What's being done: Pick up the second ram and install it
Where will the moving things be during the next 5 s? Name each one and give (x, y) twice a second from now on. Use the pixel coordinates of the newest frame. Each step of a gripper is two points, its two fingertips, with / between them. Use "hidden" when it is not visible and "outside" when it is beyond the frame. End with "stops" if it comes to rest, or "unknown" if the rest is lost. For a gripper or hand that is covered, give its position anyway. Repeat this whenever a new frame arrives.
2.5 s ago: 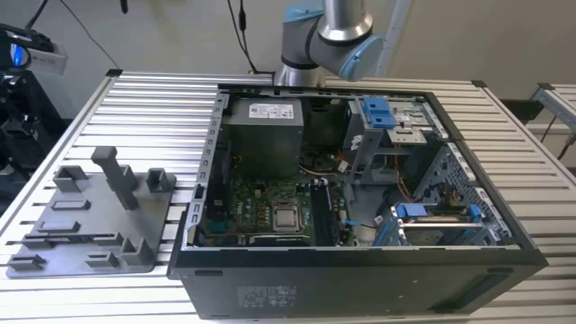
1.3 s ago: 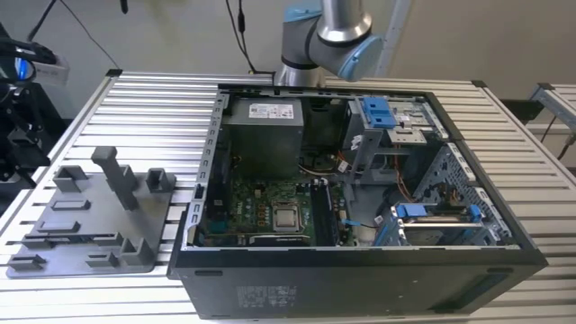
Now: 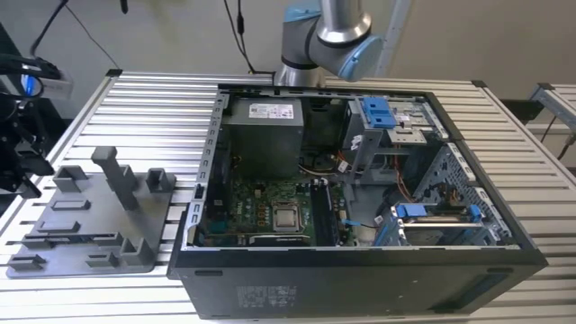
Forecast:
black robot gripper: (51, 172)/(39, 195) (53, 177)/(41, 201) (55, 183)/(43, 207) (57, 188)/(45, 212) (59, 193)/(48, 218) (60, 196)/(50, 220) (62, 199)/(52, 222) (64, 201)/(54, 225) (67, 203)/(57, 226) (68, 206)/(59, 228) (70, 208)/(61, 230)

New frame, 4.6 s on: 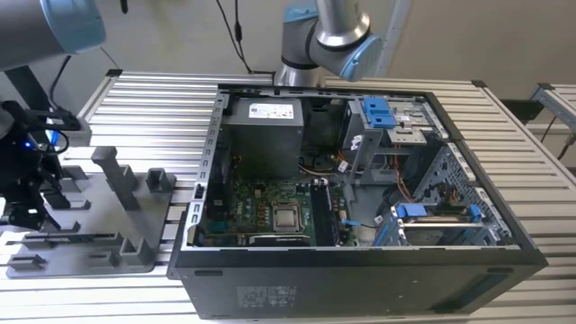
black robot gripper: (68, 206)/(59, 229) (70, 208)/(61, 231) (71, 211)/(63, 234) (73, 214)/(64, 237) (74, 218)/(66, 241) (76, 221)/(67, 243) (77, 223)/(68, 246) (77, 225)/(68, 248) (77, 226)/(69, 246) (77, 228)/(71, 244) (76, 232)/(72, 240)

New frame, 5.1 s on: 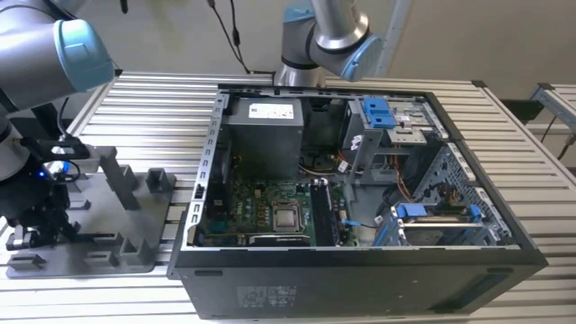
RAM stick: (71, 238) (71, 238) (71, 237) (71, 236) (70, 235) (67, 233) (64, 229) (61, 225) (59, 223) (57, 221) (55, 219)
black robot gripper: (76, 233)/(72, 239) (75, 233)/(72, 239) (75, 233)/(73, 238) (75, 232)/(73, 238) (74, 232)/(72, 237) (71, 229)/(69, 235) (68, 225)/(66, 230) (64, 221)/(63, 225) (63, 219)/(61, 223) (62, 217)/(59, 222) (60, 215)/(57, 220)

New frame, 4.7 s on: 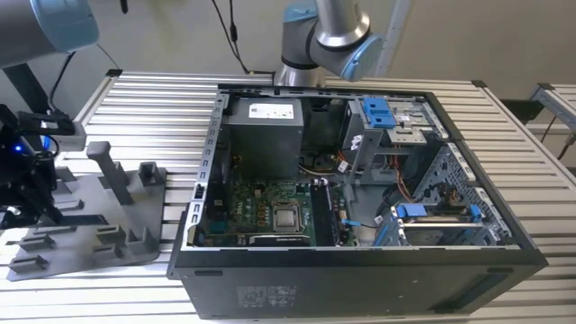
RAM stick: (57, 221) (54, 218) (52, 216) (50, 213) (48, 210) (46, 208) (43, 205) (40, 200) (36, 195) (32, 189) (27, 181)
black robot gripper: (61, 216)/(59, 221) (59, 214)/(56, 219) (57, 211)/(54, 217) (54, 209)/(52, 214) (52, 206)/(49, 212) (50, 204)/(47, 209) (48, 200)/(45, 206) (44, 195)/(41, 201) (40, 190)/(37, 196) (35, 185)/(32, 190) (29, 176)/(27, 182)

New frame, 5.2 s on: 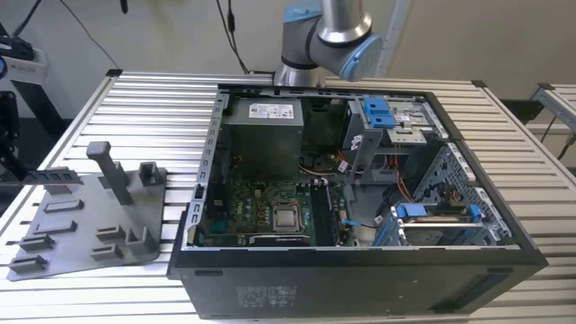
RAM stick: (25, 178) (18, 167) (11, 157) (7, 150) (7, 150) (12, 150) (19, 149) (29, 149) (42, 149) (56, 149) (70, 149)
black robot gripper: (27, 173)/(24, 179) (19, 162)/(17, 168) (12, 151)/(9, 157) (7, 145)/(4, 150) (7, 145)/(4, 150) (12, 145)/(10, 150) (20, 145)/(17, 150) (30, 145)/(27, 150) (43, 145)/(40, 150) (58, 144)/(55, 150) (72, 144)/(69, 150)

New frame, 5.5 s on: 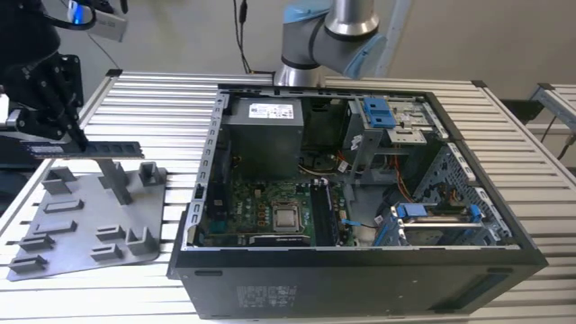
RAM stick: (84, 149) (100, 149) (116, 149) (133, 149) (149, 149) (166, 149) (182, 149) (198, 149) (215, 150) (232, 150) (245, 150)
black robot gripper: (86, 144)/(84, 149) (103, 144)/(100, 149) (119, 144)/(117, 149) (135, 143)/(133, 149) (152, 143)/(150, 148) (169, 143)/(167, 148) (184, 143)/(182, 148) (200, 142)/(198, 148) (214, 142)/(213, 148) (228, 142)/(227, 148) (239, 142)/(239, 148)

